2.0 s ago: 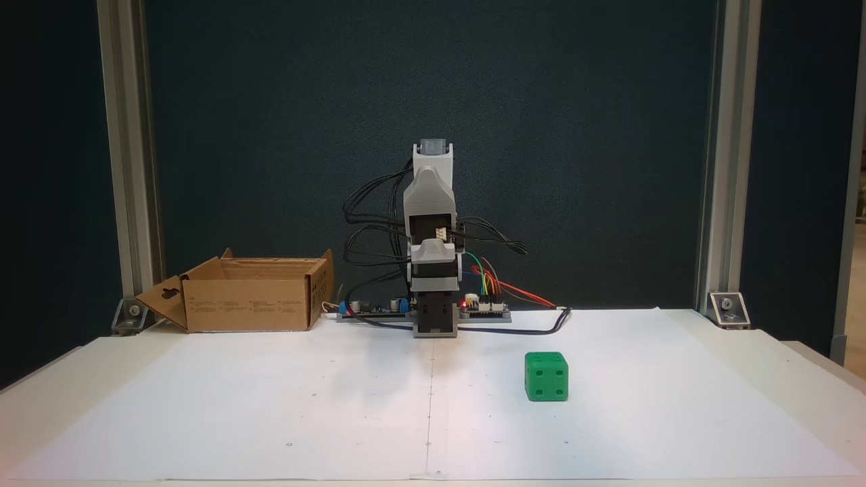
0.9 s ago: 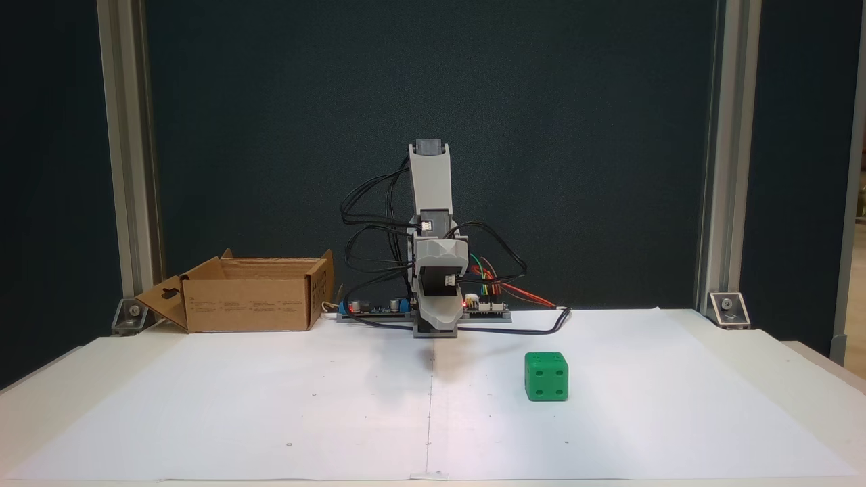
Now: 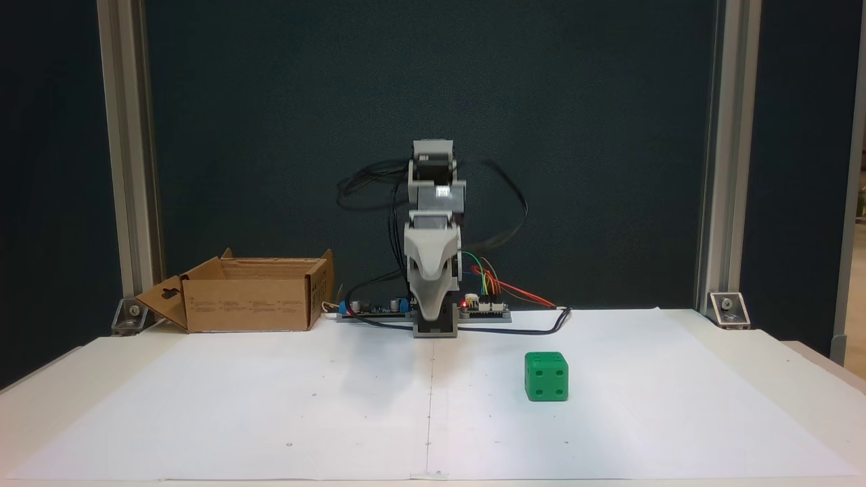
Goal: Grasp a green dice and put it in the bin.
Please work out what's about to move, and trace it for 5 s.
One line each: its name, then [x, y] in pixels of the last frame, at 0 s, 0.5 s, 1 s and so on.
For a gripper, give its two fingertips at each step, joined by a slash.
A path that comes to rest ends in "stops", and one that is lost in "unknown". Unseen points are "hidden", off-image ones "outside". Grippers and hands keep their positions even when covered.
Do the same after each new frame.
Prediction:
gripper: [434, 286]/[436, 312] [455, 269]/[453, 269] [480, 271]/[478, 263] [515, 278]/[515, 269] [550, 300]/[545, 286] [550, 307]/[546, 292] [548, 331]/[546, 311] [542, 358]/[539, 334] [550, 370]/[547, 346] [552, 387]/[549, 361] [553, 401]/[549, 372]

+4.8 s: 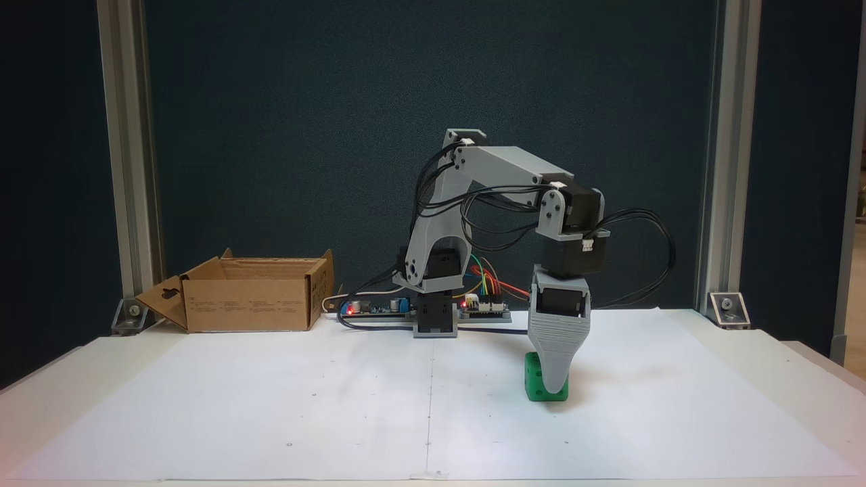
green dice: [547, 376] [547, 376] [547, 376] [547, 376] [547, 376] [547, 376] [542, 372] [537, 292] [497, 210] [347, 199] [288, 222]
gripper: [553, 400]/[550, 372] [546, 404]/[544, 374] [542, 405]/[541, 375] [546, 407]/[545, 383] [547, 409]/[546, 389] [542, 411]/[542, 390] [539, 406]/[540, 391] [535, 301]/[535, 295] [511, 239]/[516, 240] [306, 214]/[330, 220] [249, 229]/[271, 232]

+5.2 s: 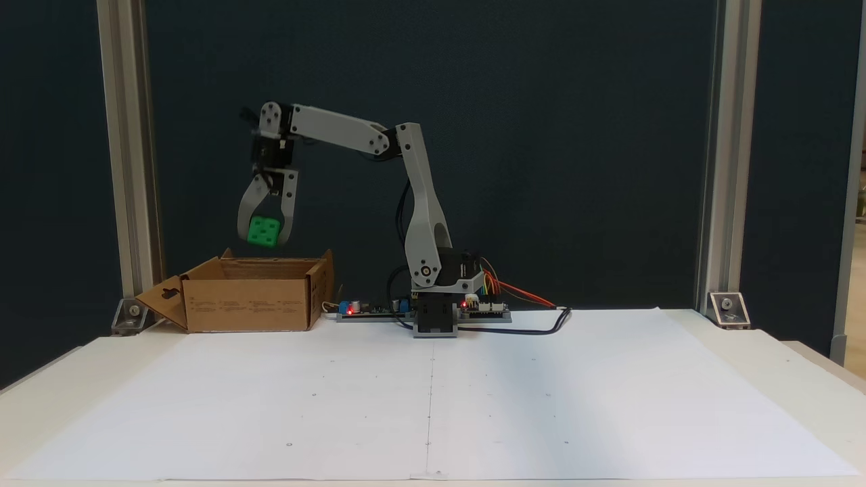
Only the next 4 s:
green dice: [264, 231] [271, 283] hidden hidden hidden hidden hidden hidden hidden
gripper: [245, 238]/[266, 242] [230, 237]/[269, 244] [190, 187]/[238, 209] [325, 174]/[358, 209] [452, 219]/[455, 260] [432, 157]/[441, 219] [433, 181]/[441, 241] [433, 224]/[441, 280] [433, 229]/[441, 283]

